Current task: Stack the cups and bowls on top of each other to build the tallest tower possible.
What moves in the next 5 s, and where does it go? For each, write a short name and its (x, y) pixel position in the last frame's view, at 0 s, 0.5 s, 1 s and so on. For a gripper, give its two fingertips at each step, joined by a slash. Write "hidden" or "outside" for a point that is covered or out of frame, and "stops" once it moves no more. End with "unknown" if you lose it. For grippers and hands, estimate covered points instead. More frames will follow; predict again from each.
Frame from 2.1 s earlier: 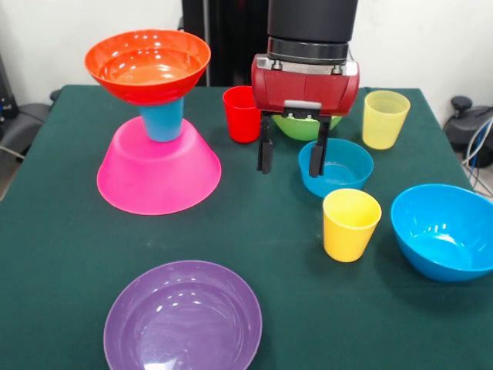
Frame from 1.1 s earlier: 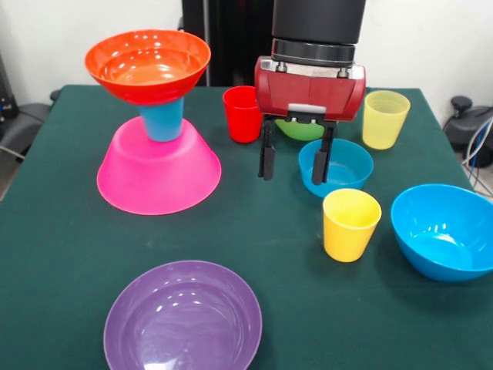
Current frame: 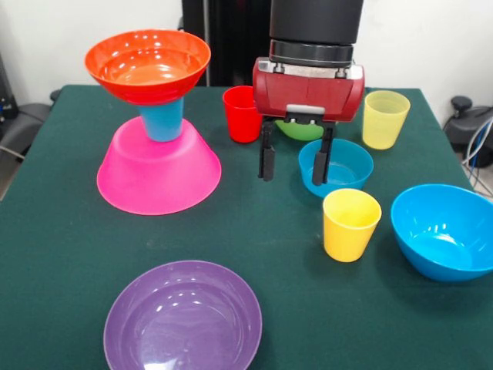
gripper: (313, 183)/(274, 179) (301, 190)/(263, 186) (296, 152)/(267, 148) (310, 132)/(282, 131) (328, 168)/(299, 170) (329, 172)/(299, 174) (327, 173)/(298, 175) (328, 173)/(301, 174) (329, 174)/(302, 175) (330, 173)/(303, 175) (322, 176)/(295, 177)

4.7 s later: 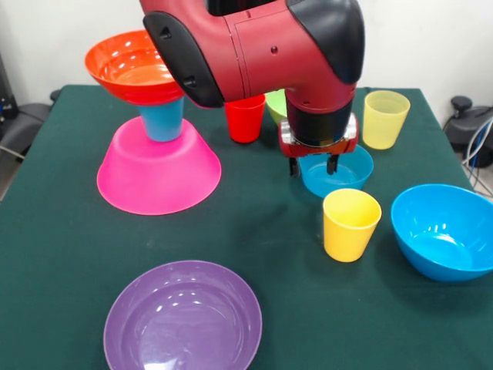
small translucent blue bowl: (336, 168) (336, 168) (336, 168) (336, 168) (334, 169) (333, 169) (323, 164) (308, 145) (305, 101) (274, 33) (204, 0)
gripper: (328, 174)/(302, 175) (319, 176)/(293, 178) (311, 178)/(287, 180) (312, 178)/(287, 180) (301, 179)/(300, 179) (303, 182)/(303, 182) (292, 169)/(292, 169) (268, 145)/(268, 145) (268, 108)/(268, 108) (235, 29)/(235, 29) outside

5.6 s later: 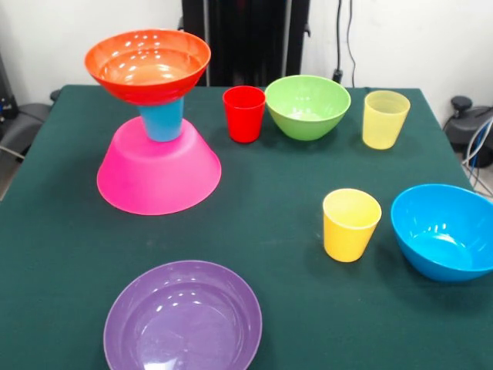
small translucent blue bowl: hidden hidden (72, 2) (76, 4) (79, 10) (85, 18) (102, 27) (111, 31) (119, 29) (133, 28) (138, 31)
gripper: outside outside outside (40, 7)/(40, 7) (44, 18)/(44, 18) (53, 30)/(53, 30) (72, 42)/(72, 42) (80, 46)/(80, 46) (89, 44)/(89, 44) (108, 41)/(108, 41) (110, 48)/(110, 48)

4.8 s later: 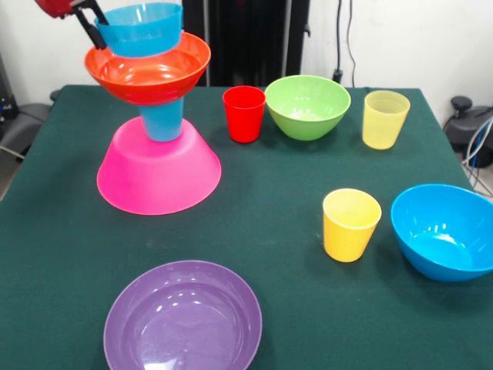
small translucent blue bowl: (139, 29) (137, 35) (135, 37) (133, 38) (132, 40) (138, 43) (143, 47) (145, 49) (144, 50) (143, 51) (134, 57)
orange bowl: (147, 66) (147, 66) (147, 66) (147, 66) (147, 66) (147, 66) (147, 66) (147, 66) (147, 66) (147, 66) (135, 66)
gripper: (111, 45)/(111, 45) (109, 50)/(109, 50) (107, 52)/(107, 52) (105, 53)/(105, 53) (104, 53)/(104, 53) (108, 57)/(108, 57) (117, 63)/(117, 63) (119, 64)/(119, 64) (117, 64)/(117, 64) (116, 65)/(116, 65) (123, 62)/(109, 68)

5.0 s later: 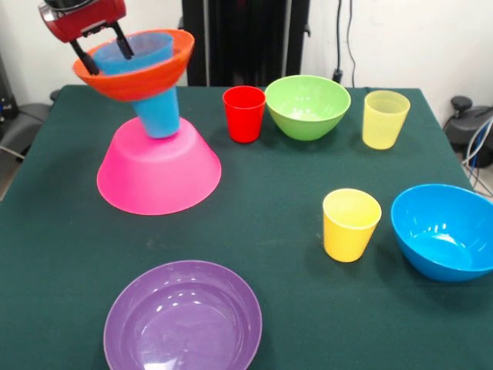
small translucent blue bowl: (134, 57) (123, 83) (108, 92) (92, 95) stops
orange bowl: (135, 66) (126, 98) (106, 116) (91, 123) stops
blue cup: (156, 109) (180, 115) (182, 131) (261, 227) (299, 230) stops
gripper: (123, 62)/(109, 68) (128, 59)/(103, 71) (128, 59)/(103, 71) (126, 59)/(100, 70) (126, 59)/(101, 70) (127, 58)/(101, 70) (128, 57)/(103, 69) (128, 57)/(103, 69) (127, 57)/(102, 69) (127, 57)/(102, 69) (120, 60)/(95, 71)

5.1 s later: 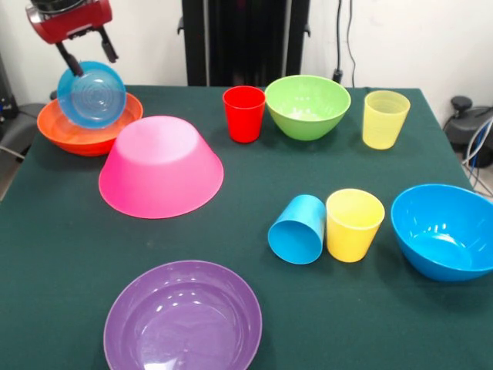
gripper: (115, 62)/(89, 72) (97, 77)/(72, 86) (113, 91)/(89, 100) (127, 95)/(105, 105) (119, 91)/(95, 100) (125, 92)/(102, 101) (125, 91)/(103, 100) (123, 80)/(101, 88) (134, 81)/(113, 91) (136, 90)/(116, 99) (130, 94)/(109, 103)

